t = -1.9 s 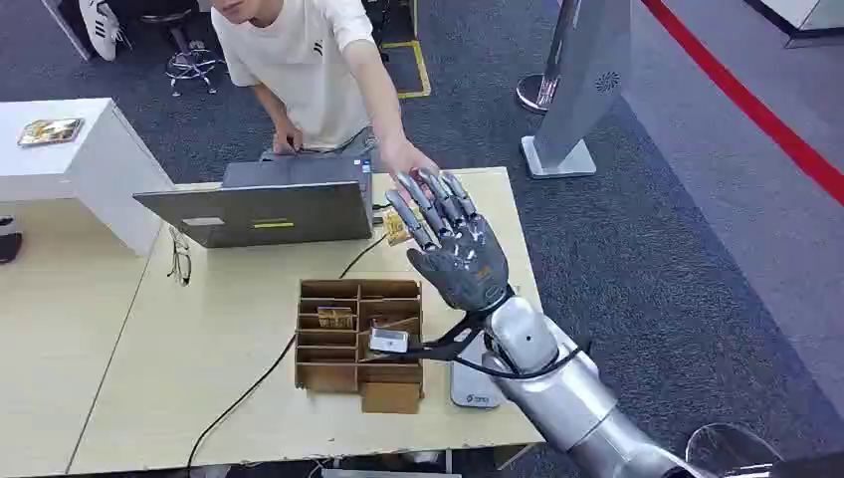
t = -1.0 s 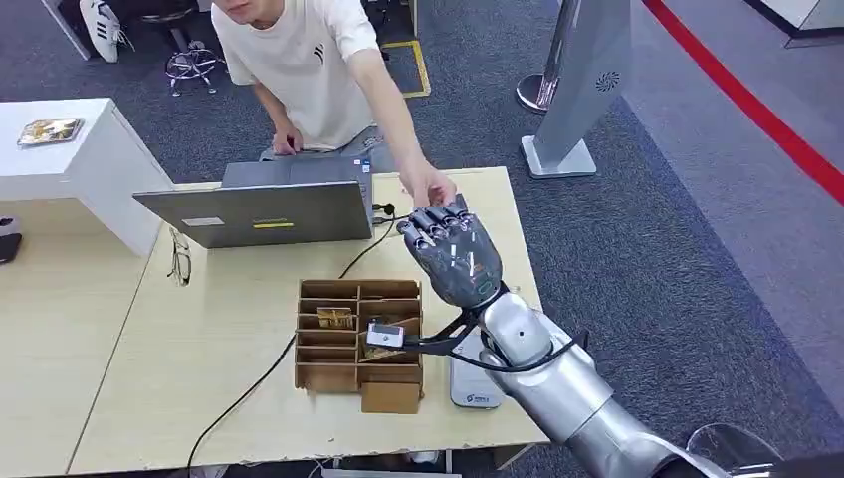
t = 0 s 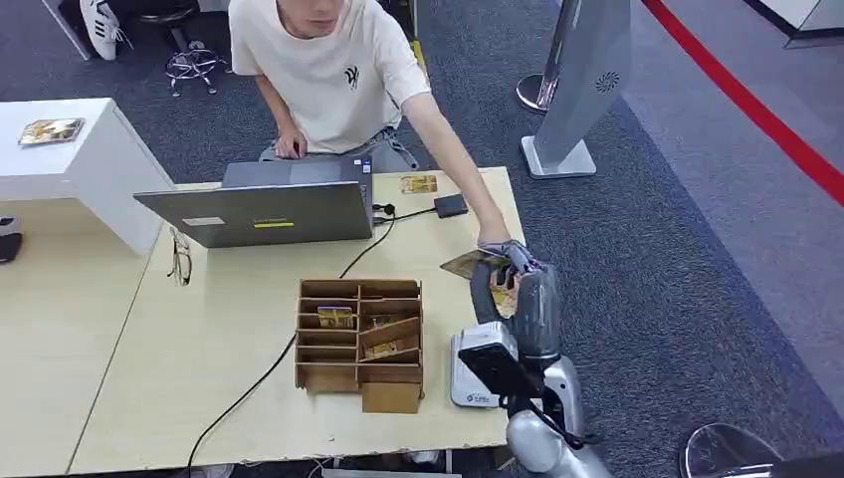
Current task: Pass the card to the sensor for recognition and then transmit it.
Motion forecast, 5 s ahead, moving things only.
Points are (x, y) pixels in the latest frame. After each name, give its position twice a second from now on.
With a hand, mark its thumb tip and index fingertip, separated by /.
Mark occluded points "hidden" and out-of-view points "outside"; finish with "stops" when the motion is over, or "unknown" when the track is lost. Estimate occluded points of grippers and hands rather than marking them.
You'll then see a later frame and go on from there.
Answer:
yellow printed card: (466, 265) (462, 314) (455, 358) (456, 372) (469, 359) (476, 354) (473, 357) (468, 357) (464, 358) stops
yellow printed card: (504, 293) (472, 260) (419, 222) (378, 138) (410, 119) (463, 171) (421, 171) (323, 131) (225, 92) (55, 91) (40, 130)
robot hand: (481, 265)/(483, 251) (475, 314)/(478, 296) (463, 358)/(463, 336) (458, 374)/(457, 352) (464, 366)/(468, 343) (472, 360)/(476, 338) (473, 360)/(473, 339) (469, 360)/(468, 339) (466, 360)/(464, 340) stops
human hand on the left: (303, 147)/(297, 157) (303, 147)/(297, 157) (303, 147)/(297, 157) (303, 147)/(297, 157) (303, 146)/(296, 156) (301, 144)/(295, 155) (274, 127)/(269, 138) (230, 100)/(227, 112) (186, 72)/(184, 85) (28, 78)/(17, 82) (23, 127)/(2, 125)
human hand on the right: (491, 273)/(504, 283) (470, 243)/(479, 251) (420, 200)/(429, 207) (383, 118)/(390, 128) (406, 108)/(414, 115) (444, 147)/(453, 153) (421, 153)/(426, 163) (361, 145)/(364, 157) (302, 137)/(301, 152) (338, 156)/(335, 164) (338, 157)/(337, 165)

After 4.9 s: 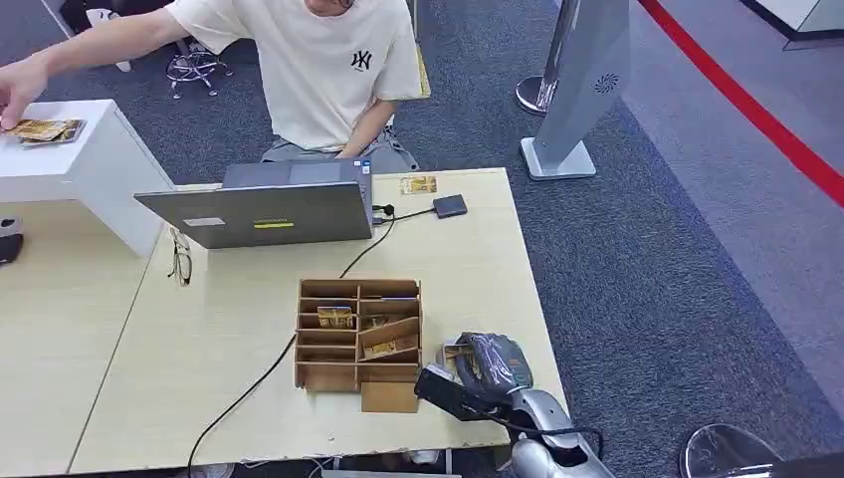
human hand on the left: (9, 125)/(1, 121) (78, 132)/(7, 137) (75, 123)/(11, 133) (103, 90)/(71, 85) (255, 129)/(231, 136) (273, 146)/(249, 157) (295, 147)/(284, 164) (314, 144)/(308, 169) (313, 145)/(297, 169) (266, 158)/(250, 171) outside

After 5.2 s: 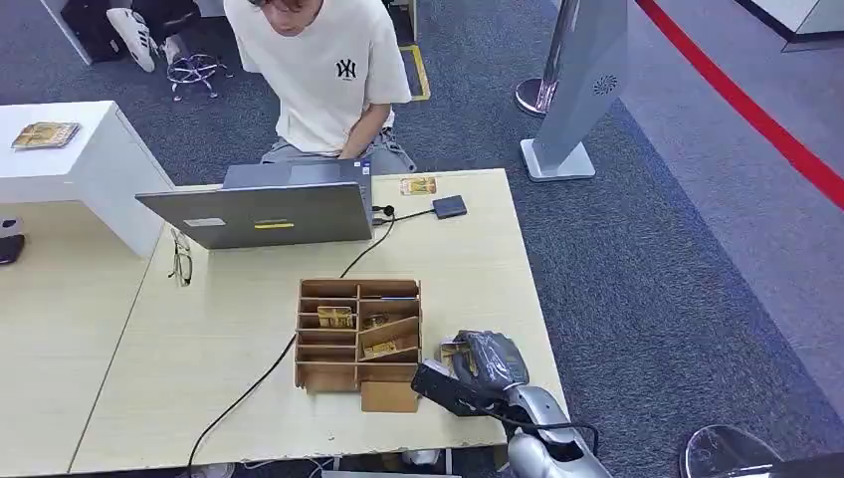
yellow printed card: (456, 354) (456, 354) (456, 354) (456, 354) (455, 354) (454, 354) (454, 354) (455, 346) (473, 312) (453, 291) (434, 237)
robot hand: (458, 357)/(455, 338) (458, 357)/(455, 338) (458, 357)/(455, 338) (457, 357)/(455, 338) (456, 357)/(454, 338) (456, 357)/(454, 337) (456, 357)/(454, 337) (456, 345)/(455, 327) (476, 312)/(475, 294) (458, 291)/(455, 274) (439, 237)/(436, 218)
human hand on the left: outside outside outside outside outside outside outside outside (247, 147)/(237, 153) (298, 152)/(287, 166) (325, 154)/(318, 165)

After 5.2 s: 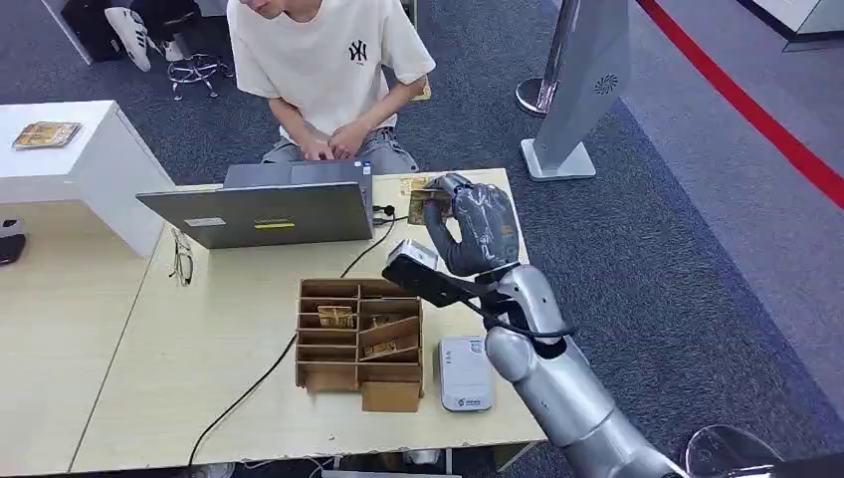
yellow printed card: (427, 206) (434, 162) (440, 161) (430, 172) (368, 154) hidden hidden hidden hidden hidden hidden
robot hand: (431, 206)/(429, 186) (439, 165)/(439, 143) (445, 166)/(443, 135) (440, 178)/(438, 132) (429, 209)/(438, 121) (392, 273)/(439, 177) (382, 333)/(420, 233) (373, 393)/(401, 288) (372, 378)/(392, 288) (376, 341)/(370, 292) (383, 320)/(375, 286)
human hand on the right: (331, 145)/(335, 158) (363, 119)/(368, 132) (435, 149)/(446, 152) (442, 158)/(448, 161) (369, 148)/(373, 154) outside outside outside outside outside outside

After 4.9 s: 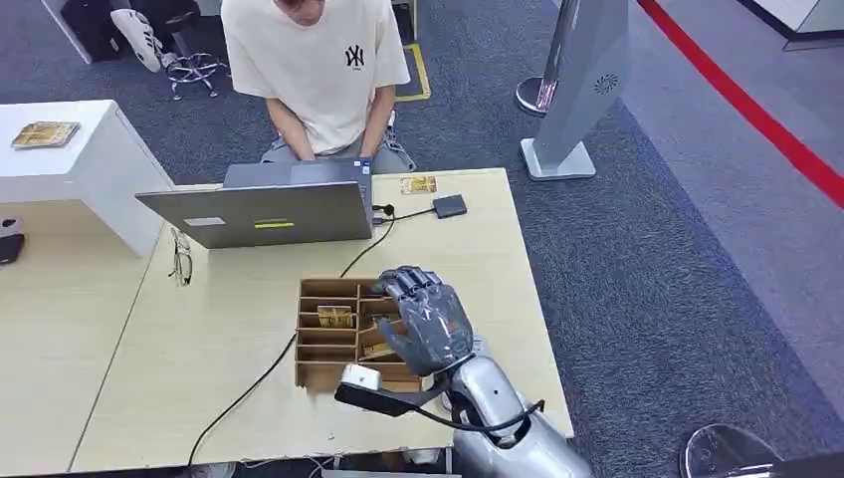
yellow printed card: (418, 185) (418, 185) (414, 175) (392, 127) (28, 102) (37, 114) (46, 127) stops
yellow printed card: (393, 298) (393, 298) (393, 298) (393, 298) (393, 298) (393, 298) (393, 298) (396, 297) (400, 295) (400, 286) (400, 273)
robot hand: (382, 321)/(374, 287) (384, 316)/(377, 285) (385, 311)/(378, 283) (386, 310)/(377, 280) (388, 310)/(377, 279) (391, 310)/(382, 281) (394, 310)/(387, 283) (396, 306)/(390, 283) (398, 300)/(393, 282) (398, 290)/(395, 272) (398, 276)/(400, 257)
human hand on the left: outside outside (415, 159)/(405, 170) (390, 121)/(385, 135) (33, 87)/(20, 98) (50, 109)/(29, 119) (67, 132)/(39, 140) (69, 128)/(40, 143) (69, 121)/(37, 143) stops

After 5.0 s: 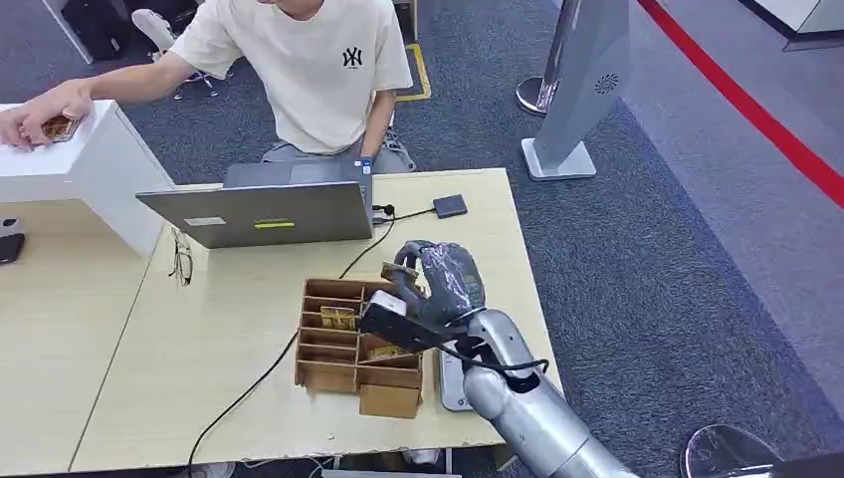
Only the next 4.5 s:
yellow printed card: (400, 273) (407, 255) (403, 230) (407, 191) (421, 151) (427, 157) (433, 164) (420, 169) (402, 179) (401, 188)
robot hand: (398, 276)/(400, 257) (410, 258)/(412, 240) (409, 232)/(410, 214) (410, 196)/(413, 176) (418, 158)/(425, 136) (426, 165)/(427, 143) (433, 172)/(430, 149) (428, 190)/(422, 142) (395, 252)/(399, 169) (359, 313)/(377, 227)
human hand on the left: (69, 115)/(44, 141) (69, 112)/(39, 141) (69, 111)/(34, 143) (69, 111)/(32, 144) (69, 111)/(30, 144) (69, 111)/(29, 144) stops
human hand on the right: outside (376, 165)/(382, 170) (408, 157)/(416, 165) outside outside outside (421, 169)/(434, 169) (408, 172)/(427, 175) (385, 167)/(406, 180) (381, 161)/(393, 176)

